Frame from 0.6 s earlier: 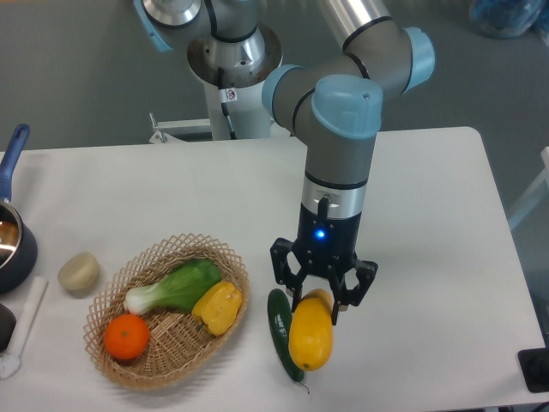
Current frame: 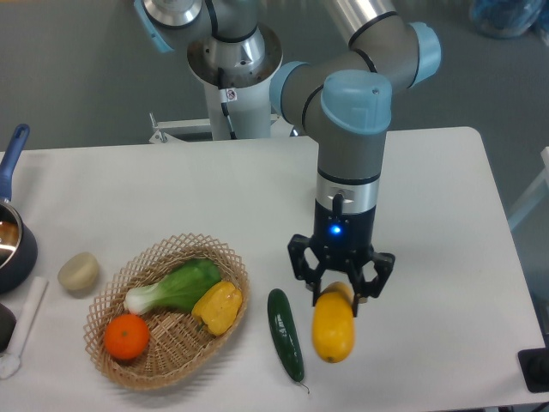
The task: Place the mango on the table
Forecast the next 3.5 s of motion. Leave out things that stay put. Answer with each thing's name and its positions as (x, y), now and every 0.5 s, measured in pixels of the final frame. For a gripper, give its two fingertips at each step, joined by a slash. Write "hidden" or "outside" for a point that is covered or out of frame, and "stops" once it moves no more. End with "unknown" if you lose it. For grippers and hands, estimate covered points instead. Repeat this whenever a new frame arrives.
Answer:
yellow mango: (333, 324) (351, 305) (370, 287) (380, 282) (389, 289) (387, 292) (395, 291) (392, 291)
gripper: (342, 313)/(320, 308) (372, 293)/(352, 289) (384, 272)/(367, 264) (391, 273)/(374, 265) (400, 275)/(382, 271) (398, 280)/(375, 274) (417, 281)/(371, 271) (450, 283)/(398, 276)

